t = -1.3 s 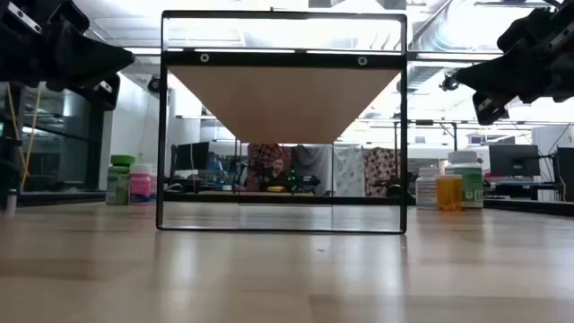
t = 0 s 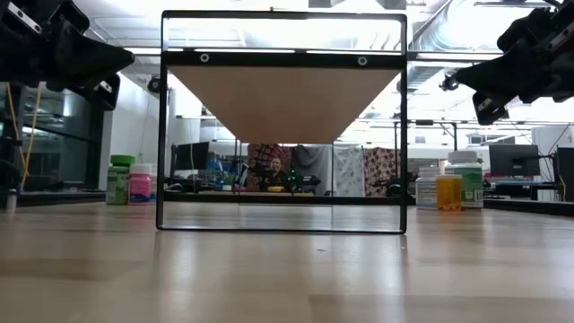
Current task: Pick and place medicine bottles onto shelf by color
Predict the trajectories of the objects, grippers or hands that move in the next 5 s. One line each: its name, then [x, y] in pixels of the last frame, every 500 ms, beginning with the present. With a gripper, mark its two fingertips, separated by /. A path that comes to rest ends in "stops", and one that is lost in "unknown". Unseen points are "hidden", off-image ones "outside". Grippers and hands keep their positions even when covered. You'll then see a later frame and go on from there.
robot's left gripper: [132, 57]/[132, 57] [132, 57]/[132, 57] [132, 57]/[132, 57] [132, 57]/[132, 57] [132, 57]/[132, 57] [132, 57]/[132, 57] [132, 57]/[132, 57] [132, 57]/[132, 57] [135, 13]/[135, 13] [157, 79]/[167, 76] [128, 134]/[150, 140]

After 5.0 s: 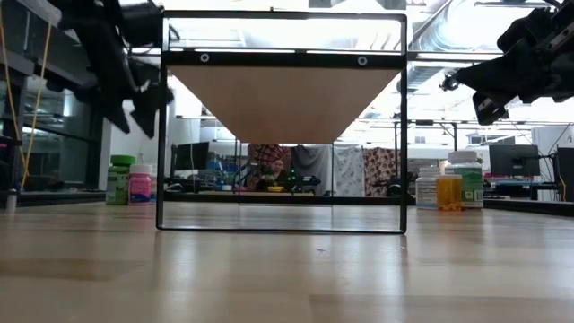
green medicine bottle: [119, 180] [118, 180] [117, 180] [115, 180] [116, 179] [117, 179] [114, 180] [112, 180] [111, 179] [141, 131] hidden
pink bottle with white cap: [140, 185] [145, 185] [151, 185] stops
robot's left gripper: [128, 134]/[150, 140] [116, 148]/[142, 155] [109, 158]/[134, 168] [112, 160]/[131, 168] [120, 154]/[135, 159] [123, 145]/[135, 148] [104, 157]/[126, 164] [107, 166]/[131, 170] [111, 166]/[129, 170] [135, 123]/[151, 124] [214, 76]/[227, 70]

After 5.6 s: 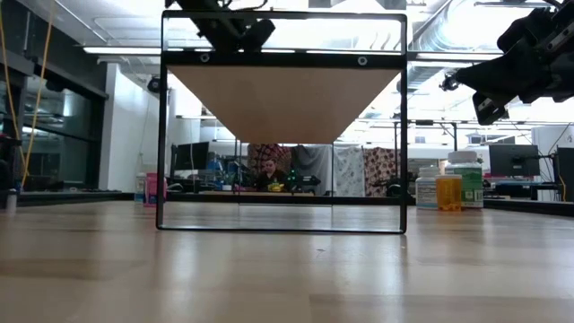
robot's left gripper: [254, 86]/[266, 83] [251, 103]/[263, 100] [252, 102]/[264, 100] [252, 100]/[267, 96] [247, 56]/[260, 46] outside outside outside stops
robot's right gripper: [455, 78]/[455, 78] [455, 78]/[455, 78] [455, 78]/[455, 78] [455, 78]/[455, 78] [455, 78]/[455, 78] [455, 78]/[455, 78] [455, 78]/[455, 78] [455, 78]/[455, 78] [443, 59]/[443, 59] [421, 86]/[425, 96] [437, 132]/[473, 134]

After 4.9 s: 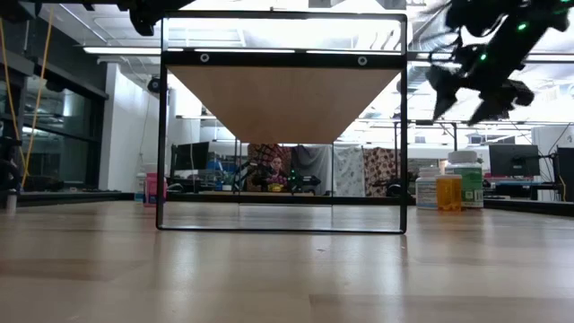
white bottle with green label: [464, 180] [464, 180] [467, 180] [465, 166] [426, 121] [378, 86] hidden hidden hidden hidden hidden
robot's right gripper: [435, 124]/[469, 128] [444, 159]/[482, 158] [452, 163]/[480, 162] [455, 160]/[478, 159] [410, 84]/[427, 88] [328, 50]/[342, 58] [294, 71]/[308, 76] [291, 80]/[307, 86] [288, 79]/[304, 86] [280, 85]/[297, 92] [279, 84]/[296, 91]

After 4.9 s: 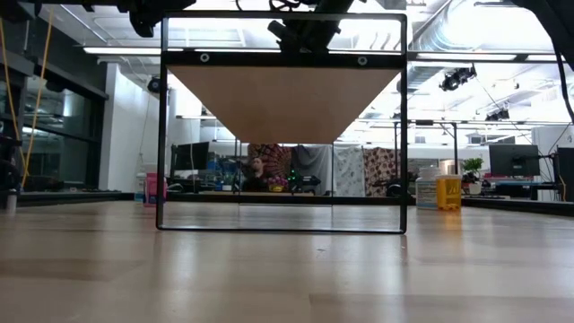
robot's right gripper: [279, 84]/[296, 91] [280, 84]/[296, 91] [279, 84]/[302, 92] [315, 60]/[339, 62] [391, 78]/[419, 86] [374, 83]/[397, 106] [377, 97]/[400, 117] [430, 147]/[468, 153] [424, 179]/[463, 180] [426, 183]/[466, 183] [434, 183]/[459, 183]

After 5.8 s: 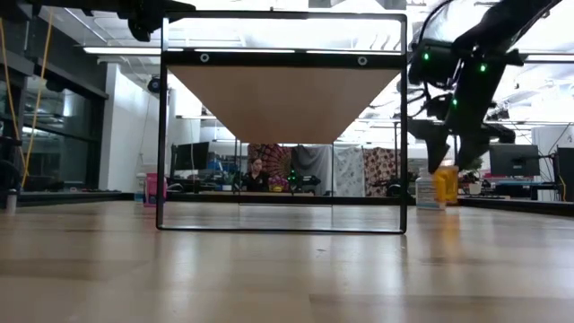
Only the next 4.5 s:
orange pill bottle: [446, 184] [388, 105] hidden hidden hidden hidden hidden hidden hidden hidden
robot's right gripper: [430, 172]/[451, 173] [378, 86]/[394, 93] [325, 62]/[338, 70] [287, 86]/[301, 91] [291, 95]/[306, 100] [290, 95]/[305, 100] [289, 94]/[306, 100] [293, 89]/[313, 95] [365, 82]/[382, 84] [365, 59]/[376, 77]

